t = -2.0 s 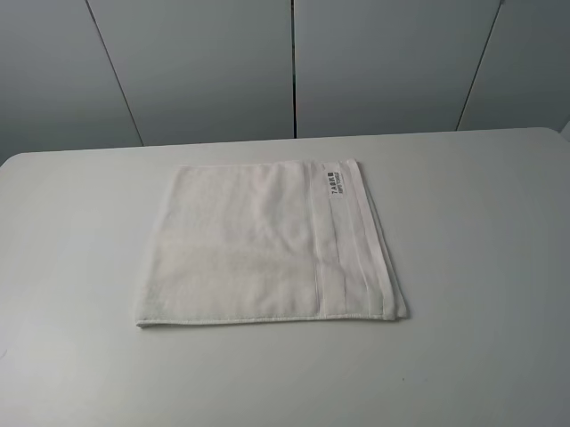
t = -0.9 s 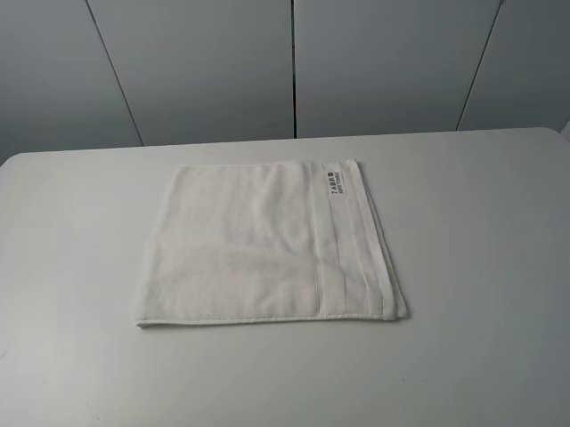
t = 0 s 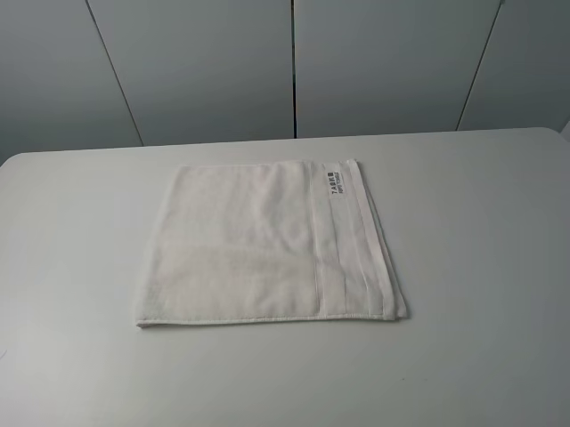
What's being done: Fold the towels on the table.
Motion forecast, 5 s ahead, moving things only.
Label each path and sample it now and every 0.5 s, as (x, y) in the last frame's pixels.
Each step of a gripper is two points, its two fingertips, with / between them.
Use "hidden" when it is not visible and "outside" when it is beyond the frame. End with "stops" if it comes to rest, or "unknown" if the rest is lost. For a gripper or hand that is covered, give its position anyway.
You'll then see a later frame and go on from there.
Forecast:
left gripper: outside outside outside (2, 149)/(1, 145) (65, 178)/(63, 169) (140, 251)/(134, 229) (155, 303)/(156, 264) (157, 319)/(160, 272) (159, 325)/(163, 276) (160, 329)/(166, 280) (160, 329)/(166, 280)
right gripper: outside outside outside (508, 157)/(504, 143) (459, 179)/(456, 167) (408, 245)/(412, 223) (395, 301)/(397, 265) (398, 324)/(399, 282) (393, 333)/(393, 287) (388, 340)/(388, 291) (389, 338)/(388, 289)

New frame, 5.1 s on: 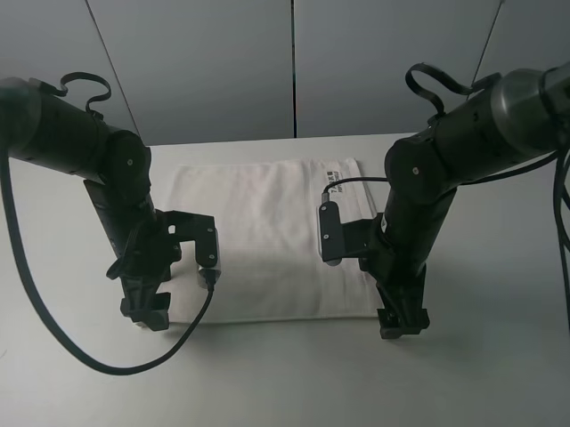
white towel: (270, 244) (270, 244) (269, 244) (269, 243) (269, 241) (270, 243) (274, 249) (278, 251) (277, 234) (277, 223) (271, 207)
left gripper: (160, 329)/(166, 280) (161, 329)/(166, 280) (161, 329)/(166, 280) (162, 325)/(166, 283) (164, 305)/(166, 297) (164, 303)/(165, 296) (162, 299)/(164, 292) (160, 289)/(162, 282) (158, 255)/(160, 248) (148, 218)/(150, 212) (144, 189)/(146, 183)
right gripper: (389, 337)/(388, 288) (385, 325)/(384, 290) (382, 312)/(381, 292) (379, 302)/(378, 294) (378, 302)/(377, 294) (378, 303)/(377, 295) (389, 304)/(388, 295) (397, 294)/(396, 285) (392, 248)/(392, 240) (386, 217)/(387, 211) (376, 205)/(379, 201)

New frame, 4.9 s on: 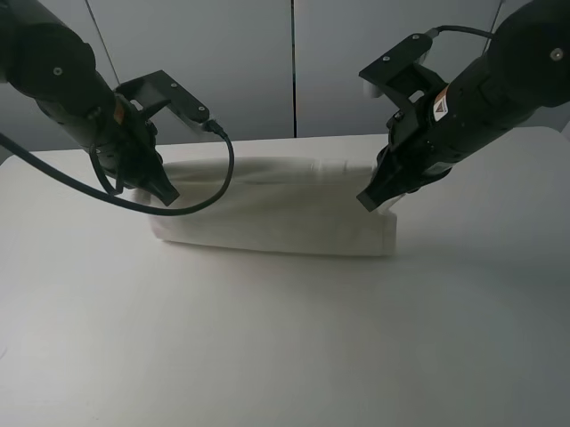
left gripper: (143, 192)/(145, 187) (146, 177)/(148, 172) (141, 172)/(125, 168) (140, 171)/(119, 168) (144, 179)/(109, 175) (165, 188)/(122, 182) (181, 199)/(138, 191) (182, 212)/(140, 205) stops
right gripper: (378, 204)/(380, 199) (371, 209)/(375, 204) (354, 207)/(377, 197) (347, 205)/(385, 192) (352, 187)/(411, 179) (348, 194)/(415, 189) (339, 210)/(404, 209) (340, 214)/(404, 219) (338, 226)/(400, 230) (336, 236)/(397, 239) (343, 237)/(383, 233)

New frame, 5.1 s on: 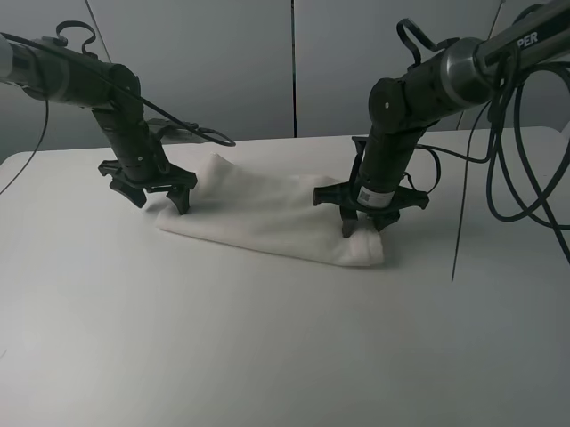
white towel: (279, 215) (279, 215) (283, 217) (271, 212) (249, 201) (236, 193) (231, 190) (226, 188) (222, 187) (218, 187) (216, 186)
left gripper: (183, 214)/(142, 207) (186, 215)/(143, 210) (188, 216)/(145, 211) (187, 216)/(144, 211) (186, 216)/(143, 211) (185, 216)/(143, 211) (185, 216)/(143, 211) (185, 216)/(143, 211) (179, 216)/(137, 208) (182, 213)/(141, 205) (192, 210)/(152, 202)
right gripper: (346, 237)/(378, 230) (352, 236)/(367, 230) (359, 239)/(370, 233) (336, 216)/(347, 210) (286, 176)/(296, 173) (252, 150)/(261, 152) (233, 140)/(241, 144) (213, 136)/(222, 140) (206, 135)/(215, 139) stops

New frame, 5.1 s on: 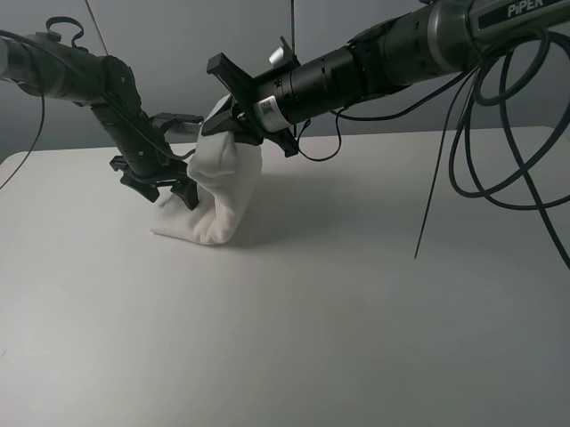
white towel: (216, 186) (214, 187) (215, 193) (217, 199) (219, 205) stops
left gripper: (193, 209)/(154, 202) (179, 193)/(140, 188) (151, 173)/(112, 171) (139, 152)/(97, 147) (126, 131)/(82, 124) outside outside outside outside outside outside
right gripper: (202, 134)/(211, 138) (195, 129)/(215, 140) (184, 118)/(224, 147) (218, 118)/(266, 129) (251, 118)/(308, 110) (347, 140)/(391, 138) (462, 169)/(486, 180) (554, 192)/(563, 213) outside outside outside

